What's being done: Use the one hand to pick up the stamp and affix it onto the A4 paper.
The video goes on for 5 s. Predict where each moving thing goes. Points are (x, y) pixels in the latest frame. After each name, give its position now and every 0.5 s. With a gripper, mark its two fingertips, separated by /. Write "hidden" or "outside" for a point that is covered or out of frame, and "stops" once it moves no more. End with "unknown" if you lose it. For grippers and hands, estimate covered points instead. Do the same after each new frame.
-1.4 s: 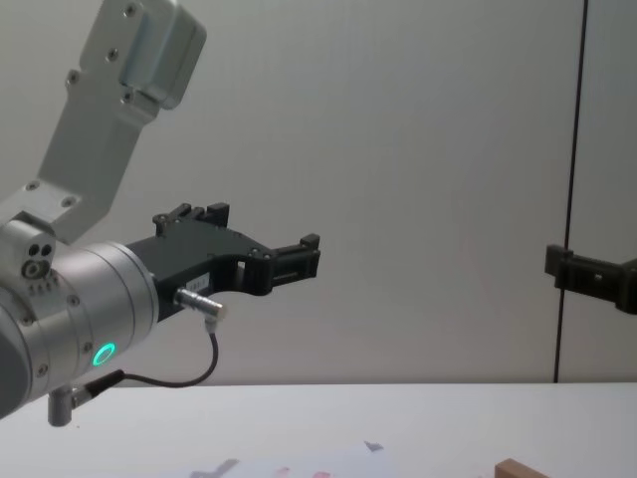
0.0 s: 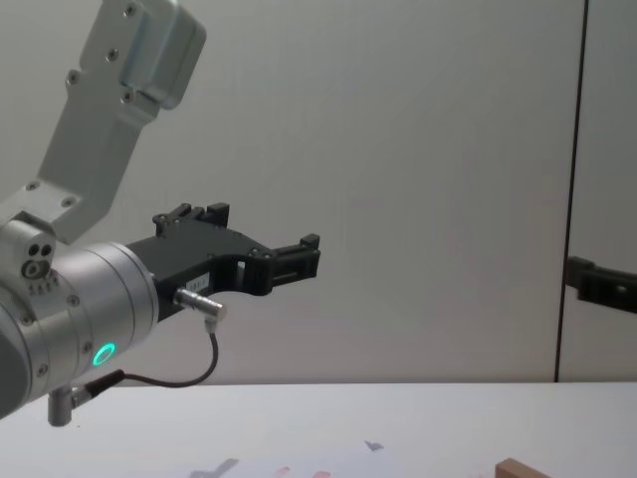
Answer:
wooden stamp: (521, 474) (521, 474) (521, 474) (521, 474) (521, 474) (521, 474) (521, 474) (519, 474) (459, 411) (400, 348) (336, 435)
right gripper: (573, 271)/(635, 249) (615, 320)/(635, 294) (574, 381)/(635, 351) (534, 419)/(604, 387) (493, 456)/(571, 423) (472, 476)/(543, 449) (480, 476)/(521, 458) (488, 476)/(513, 464) (429, 403)/(454, 390) (371, 328)/(396, 317) (306, 427)/(332, 413)

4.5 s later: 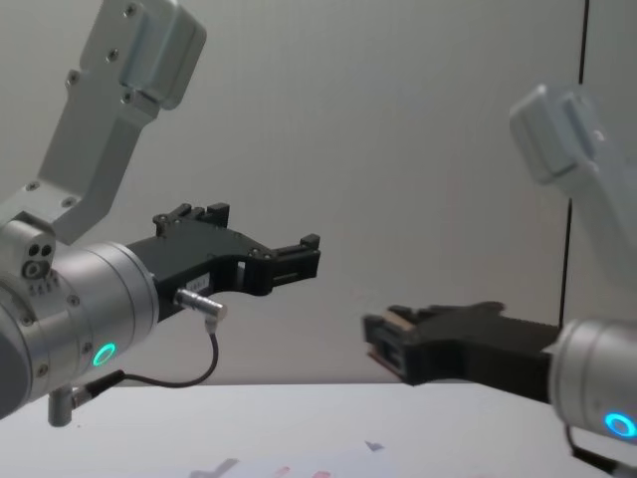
wooden stamp: (400, 348) (336, 435) hidden hidden (307, 469) (375, 357) (502, 383) (530, 432) (541, 457) (541, 465) (541, 473)
right gripper: (371, 328)/(396, 317) (306, 427)/(332, 413) (262, 474)/(290, 468) (256, 476)/(284, 476) (279, 467)/(306, 453) (346, 337)/(372, 330) (471, 363)/(497, 356) (498, 414)/(522, 404) (507, 444)/(539, 432) (505, 459)/(549, 447) (503, 475)/(559, 461)

